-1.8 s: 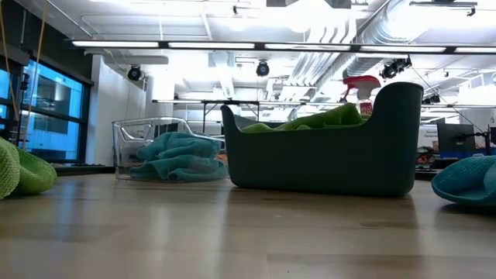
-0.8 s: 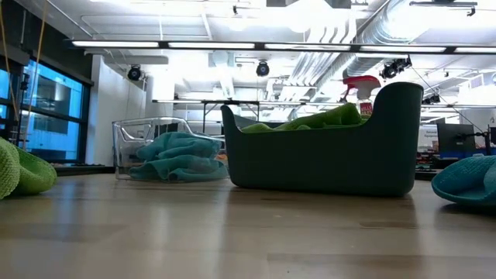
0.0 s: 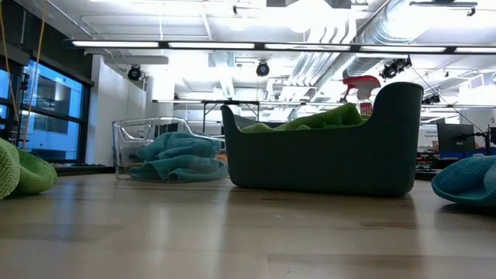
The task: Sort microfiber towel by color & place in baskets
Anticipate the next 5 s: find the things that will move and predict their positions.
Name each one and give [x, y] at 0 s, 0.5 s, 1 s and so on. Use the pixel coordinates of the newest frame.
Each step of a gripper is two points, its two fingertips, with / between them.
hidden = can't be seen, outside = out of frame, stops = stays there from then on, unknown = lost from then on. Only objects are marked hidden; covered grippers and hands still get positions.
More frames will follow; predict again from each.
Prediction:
green microfiber towel: [23, 170] [28, 87] [138, 74] [247, 62] [311, 58] [307, 67] [304, 78] [305, 94] [305, 110] [296, 122] [301, 116]
robot's left gripper: outside outside outside outside outside outside outside [338, 35]/[338, 35] [336, 128]/[336, 128] [319, 174]/[319, 174] [322, 159]/[335, 153]

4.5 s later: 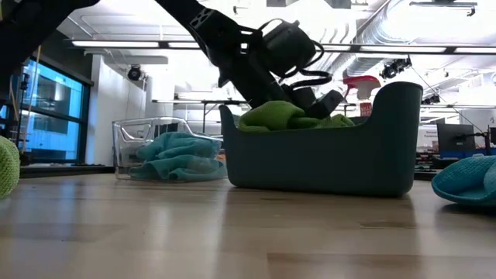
green microfiber towel: [296, 122] [301, 116] [309, 103] [306, 102] stops
teal microfiber towel: [469, 181] [469, 181] [469, 181] [469, 181] [469, 181] [469, 181] [469, 181] [469, 181] [469, 181] [469, 181] [467, 159]
robot's left gripper: [319, 174]/[319, 174] [322, 159]/[335, 153] [331, 138]/[354, 123] [313, 123]/[333, 113] [311, 78]/[329, 68] [285, 59]/[302, 44] [233, 16]/outside outside outside outside outside
robot's right gripper: outside outside outside outside outside outside/[348, 21] outside/[320, 2] outside outside/[444, 39] outside outside

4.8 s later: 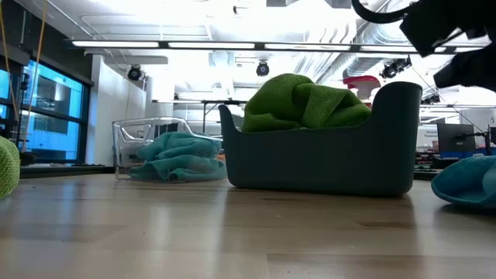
teal microfiber towel: [468, 182] [466, 125] [453, 83] [300, 60] [271, 36] [271, 33] [272, 36] [278, 35] [280, 22] [278, 25] [218, 28]

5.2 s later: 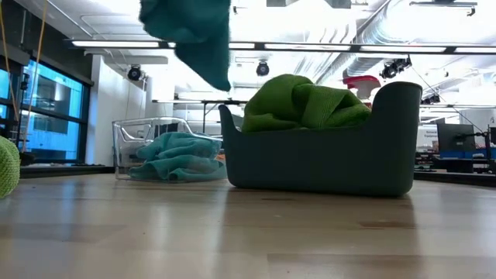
teal microfiber towel: [192, 29] [164, 37] [172, 49] [181, 61] [183, 82] [185, 105] [183, 126] [182, 136] [181, 141] [179, 140] [179, 137]
robot's left gripper: outside outside outside [199, 39]/[199, 39] [223, 76]/[223, 76] [213, 108]/[213, 108] [190, 136]/[190, 136] [184, 162]/[184, 162] [182, 177]/[182, 177] [187, 171]/[183, 174] [191, 145]/[181, 150]
robot's right gripper: outside outside outside outside outside/[365, 4] outside/[372, 8] outside/[365, 7] [343, 12]/[352, 23] [341, 17]/[350, 27] stops

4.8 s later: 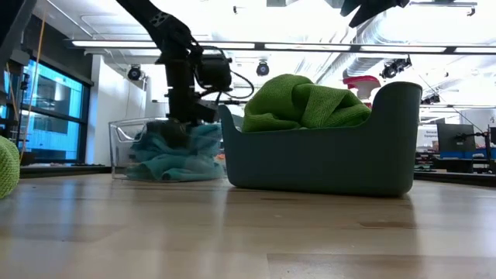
teal microfiber towel: [178, 139] [179, 135] [180, 131] [180, 131] [180, 133] [184, 126] [170, 133] [166, 150] [169, 149] [176, 136] [184, 120]
robot's left gripper: [192, 157]/[183, 161] [192, 122]/[183, 127] [201, 93]/[194, 95] [228, 112]/[218, 116] [230, 127]/[221, 135] [225, 119]/[225, 119] [196, 106]/[196, 106] [189, 155]/[189, 155] [189, 160]/[191, 160] [199, 122]/[204, 118] [215, 70]/[219, 60]

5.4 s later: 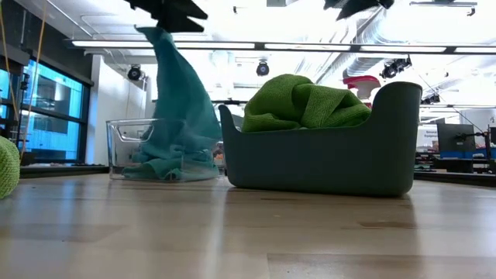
teal microfiber towel: [182, 105] [194, 126] [194, 140] [194, 146] [194, 146] [198, 136] [195, 117] [170, 126] [155, 121] [160, 124] [169, 130]
robot's left gripper: [204, 31]/[207, 19] [233, 7]/outside [227, 35]/[229, 19] [217, 98]/[216, 95] [210, 124]/[216, 124] [213, 130]/[214, 130] [200, 70]/[200, 70] [153, 84]/[153, 84] [140, 80]/[140, 80] [161, 73]/[161, 73] [200, 66]/[200, 66]
robot's right gripper: [325, 11]/[335, 22] outside/[286, 7] [266, 7]/[273, 20] [295, 6]/[301, 17] [299, 11]/[304, 22] stops

